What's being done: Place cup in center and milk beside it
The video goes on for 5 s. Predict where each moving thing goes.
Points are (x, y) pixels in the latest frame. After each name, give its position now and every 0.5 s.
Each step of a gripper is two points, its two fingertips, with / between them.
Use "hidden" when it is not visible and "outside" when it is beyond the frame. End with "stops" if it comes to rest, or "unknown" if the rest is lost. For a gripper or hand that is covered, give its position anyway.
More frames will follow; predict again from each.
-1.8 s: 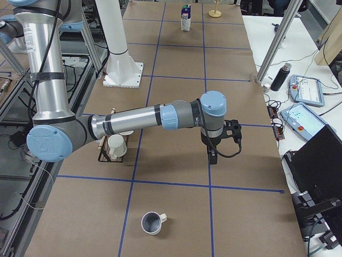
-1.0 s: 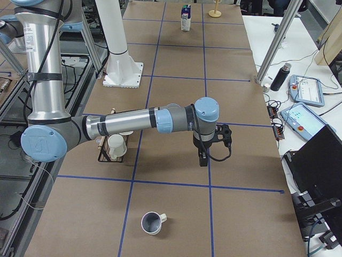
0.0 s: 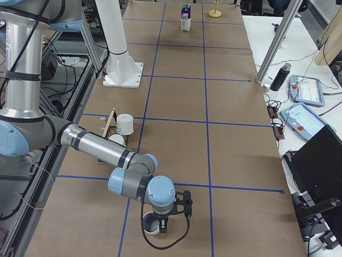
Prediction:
white mug with dark interior: (152, 223) hidden hidden hidden hidden (206, 133) (209, 83) (209, 74) (206, 74) stops
right gripper: (163, 233)/(163, 230) (161, 237)/(161, 234) (159, 241)/(159, 238) (157, 246)/(157, 242) (186, 196)/(186, 193) (206, 140)/(206, 137) (205, 82)/(205, 80) (205, 70)/(205, 67) (203, 67)/(203, 65) (202, 71)/(202, 69) (201, 75)/(201, 73)

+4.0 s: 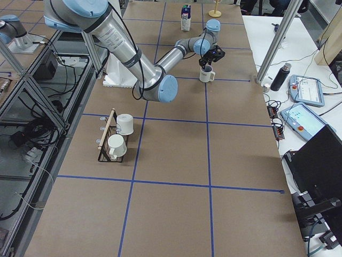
blue and white milk carton: (186, 18) (186, 18) (186, 18) (186, 18) (186, 18) (186, 18) (187, 19) (188, 21) (197, 35) (206, 49) (209, 56)
right gripper: (203, 67)/(203, 65) (202, 71)/(202, 69) (201, 75)/(201, 73) (200, 80)/(201, 78) (200, 81)/(201, 78) (201, 83)/(201, 81) (203, 88)/(203, 86) (204, 93)/(205, 91) (204, 104)/(204, 102) (204, 115)/(204, 113) (204, 119)/(204, 117)
left gripper: outside outside outside (189, 4)/(189, 2) (187, 8)/(187, 5) (187, 9)/(187, 7) (187, 9)/(187, 7) (189, 11)/(189, 9) (199, 25)/(199, 22) (209, 39)/(209, 36) (212, 42)/(212, 39)

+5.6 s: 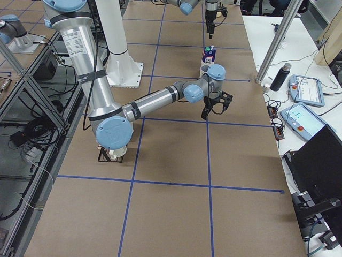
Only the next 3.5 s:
right gripper: (204, 119)/(205, 117) (211, 125)/(211, 122) (218, 130)/(218, 128) (224, 136)/(224, 133) stops
left gripper: (211, 39)/(211, 36) (206, 31)/(206, 28) (202, 23)/(202, 20) (197, 15)/(197, 13) stops

